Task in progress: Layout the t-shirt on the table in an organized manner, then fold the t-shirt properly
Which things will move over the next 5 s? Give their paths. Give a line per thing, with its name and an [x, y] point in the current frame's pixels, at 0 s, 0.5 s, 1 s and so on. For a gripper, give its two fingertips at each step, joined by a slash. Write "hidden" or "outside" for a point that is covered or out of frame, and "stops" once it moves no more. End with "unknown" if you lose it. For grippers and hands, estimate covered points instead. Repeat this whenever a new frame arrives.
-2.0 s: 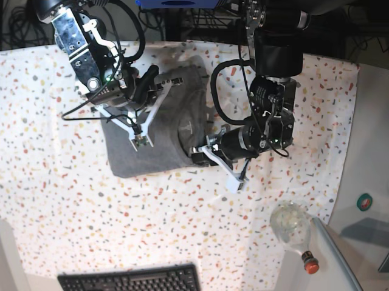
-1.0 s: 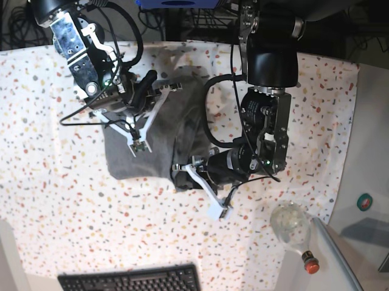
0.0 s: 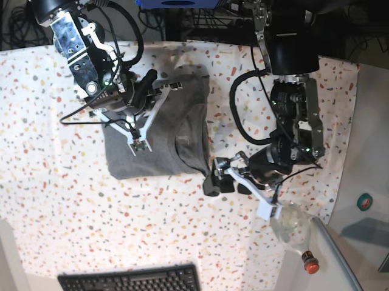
gray t-shirt: [156, 128] [156, 128] [156, 128] [156, 128] [163, 128] [177, 130] [161, 118] [150, 115] [145, 114] [142, 113] [145, 113]
robot's left gripper: [233, 188]/[204, 188] [218, 136]/[196, 142] [198, 124]/[176, 129] [214, 129]/[192, 139] [203, 134]/[200, 135] [205, 150]/[204, 148] [163, 148]/[162, 145] [150, 160]/[150, 157] [140, 149]/[140, 146] [138, 152]/[137, 149] [145, 151]/[145, 149]
robot's right gripper: [151, 115]/[151, 115] [153, 114]/[152, 114] [152, 112]/[151, 112] [151, 115]/[151, 115] [117, 133]/[117, 133] [50, 139]/[50, 139] [43, 125]/[43, 125] [46, 118]/[46, 118] stops

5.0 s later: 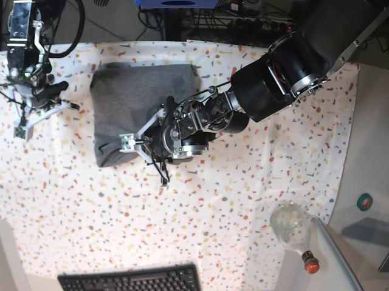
robot's left gripper: [145, 151]/[145, 149] [144, 152]/[144, 150] [143, 169]/[142, 144] [146, 205]/[139, 174] [189, 121]/[188, 120] [187, 87]/[187, 87] [185, 97]/[185, 97] [188, 104]/[188, 104] [178, 160]/[178, 160] [218, 152]/[218, 152] [255, 39]/[254, 39]
robot's right gripper: [46, 119]/[45, 119] [46, 119]/[45, 119] [46, 121]/[46, 121] [47, 121]/[47, 121] [120, 118]/[120, 118] [122, 100]/[122, 100] [112, 102]/[112, 102] [107, 106]/[107, 106] [106, 103]/[106, 103] [48, 105]/[48, 105] outside/[73, 0]

